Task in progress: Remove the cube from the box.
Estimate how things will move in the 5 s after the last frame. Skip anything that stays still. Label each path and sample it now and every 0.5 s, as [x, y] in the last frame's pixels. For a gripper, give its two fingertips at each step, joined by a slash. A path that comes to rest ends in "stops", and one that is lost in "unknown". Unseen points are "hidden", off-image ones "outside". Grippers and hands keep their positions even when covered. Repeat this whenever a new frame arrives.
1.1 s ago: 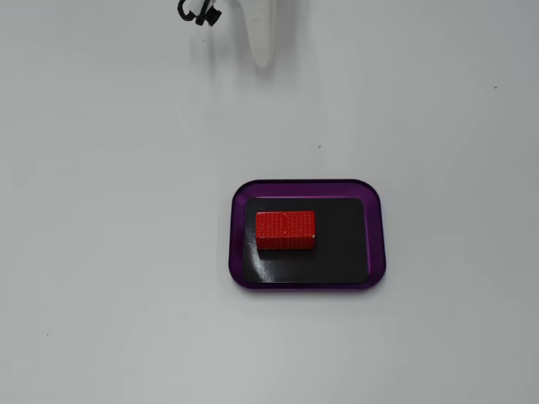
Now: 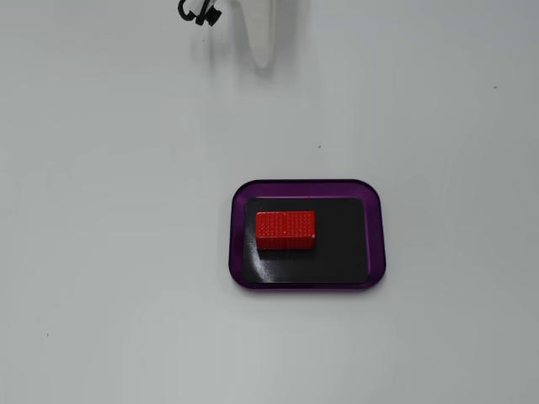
red block: [286, 231] [286, 231] [286, 231] [286, 231] [286, 231] [286, 231] [286, 231] [287, 225] [283, 140] [281, 103] [291, 104]
white robot gripper: [262, 66]/[264, 63] [262, 71]/[264, 66] outside outside [273, 238]/[275, 180] [277, 268]/[278, 207] [278, 280]/[279, 215] [280, 247]/[280, 214] [276, 167]/[276, 131] [275, 128]/[275, 94] [287, 128]/[285, 95]

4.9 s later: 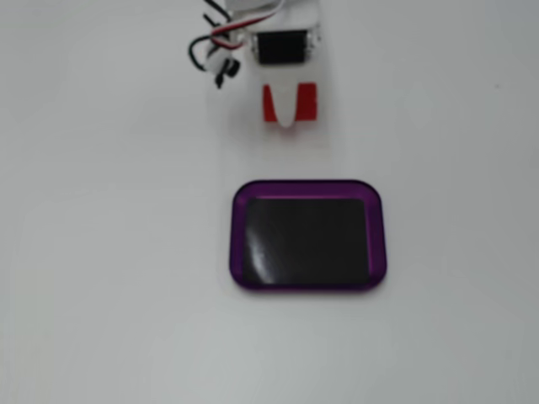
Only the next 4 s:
red block: [290, 102] [295, 111] [296, 118] stops
white robot gripper: [286, 126]/[285, 93] [291, 133]/[289, 102] [290, 130]/[287, 77] [283, 76]/[282, 47] [282, 65]/[281, 46] [281, 65]/[281, 53] [280, 64]/[281, 61] stops

